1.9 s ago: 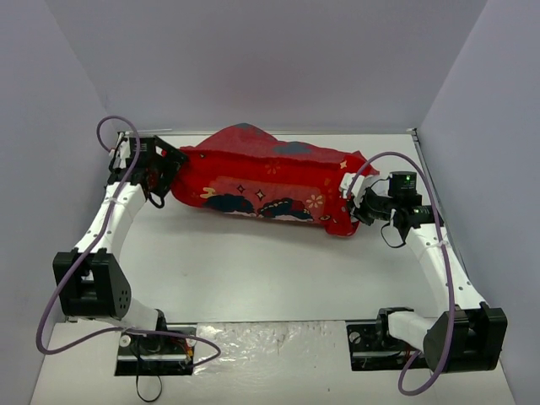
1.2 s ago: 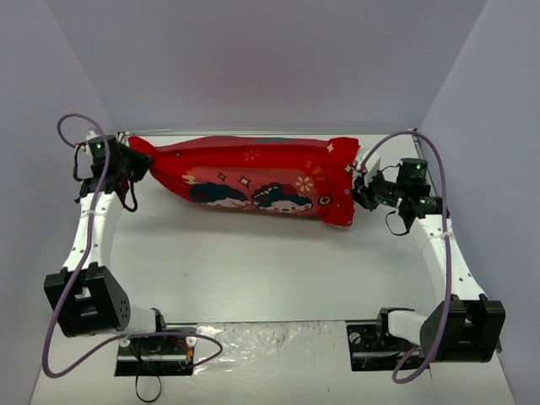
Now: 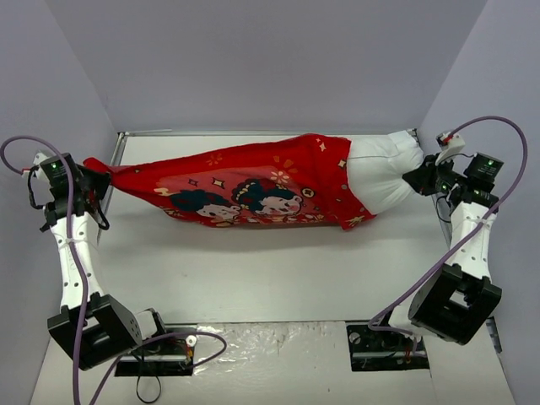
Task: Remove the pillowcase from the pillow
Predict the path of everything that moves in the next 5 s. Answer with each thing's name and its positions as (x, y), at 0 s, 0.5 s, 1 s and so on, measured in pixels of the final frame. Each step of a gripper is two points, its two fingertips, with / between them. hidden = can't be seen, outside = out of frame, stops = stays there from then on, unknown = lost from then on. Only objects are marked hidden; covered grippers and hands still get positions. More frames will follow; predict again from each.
red patterned pillowcase: (251, 185) (249, 199) (269, 197) (277, 193) (275, 192) (275, 192) (275, 191) (275, 190) (273, 190) (258, 181) (243, 182)
white pillow: (309, 179) (321, 196) (314, 197) (316, 194) (316, 194) (316, 194) (317, 191) (320, 185) (321, 183) (322, 176) (326, 176)
robot's left gripper: (103, 179)/(104, 177) (87, 151)/(88, 148) (130, 149)/(140, 136) (165, 134)/(193, 123) (200, 204)/(228, 203) (192, 243)/(213, 224) (204, 224)/(232, 221) (207, 228)/(233, 241) (219, 241)/(220, 242) (161, 194)/(163, 194) (131, 182)/(132, 181)
robot's right gripper: (406, 175)/(408, 174) (423, 150)/(426, 150) (411, 154)/(431, 159) (399, 178)/(424, 159) (393, 236)/(404, 207) (396, 229)/(412, 207) (396, 222)/(412, 202) (397, 205)/(412, 190) (397, 196)/(404, 191) (399, 182)/(401, 181) (413, 180)/(415, 179)

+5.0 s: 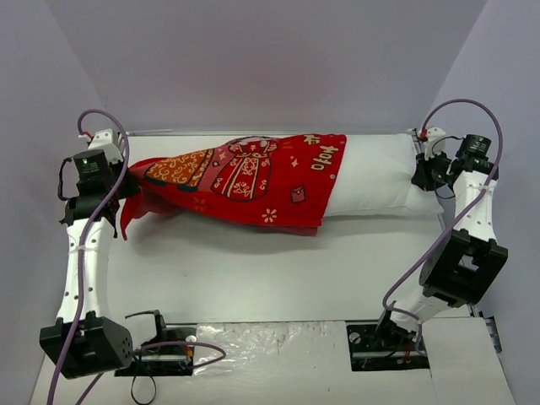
red patterned pillowcase: (242, 182) (240, 191) (241, 195) (245, 195) (235, 196) (205, 206) (203, 193) (200, 199) stops
white pillow: (327, 176) (324, 181) (323, 183) (324, 181) (361, 177) (387, 178) (396, 156) (402, 160) (378, 186) (347, 196) (347, 196)
robot's left gripper: (132, 181)/(133, 181) (130, 175)/(160, 164) (196, 171)/(222, 166) (226, 175)/(227, 175) (147, 167)/(148, 166) (130, 169)/(131, 168) (132, 160)/(133, 159) (130, 160)/(131, 159) (203, 164)/(204, 164) (198, 161)/(215, 153) (180, 160)/(210, 160)
robot's right gripper: (413, 180)/(415, 179) (355, 190)/(370, 159) (342, 208)/(347, 177) (351, 190)/(351, 188) (396, 173)/(397, 171) (400, 156)/(402, 155) (410, 120)/(411, 121) (430, 120)/(432, 121) (366, 171)/(368, 172) (349, 150)/(378, 145) (388, 162)/(425, 158)

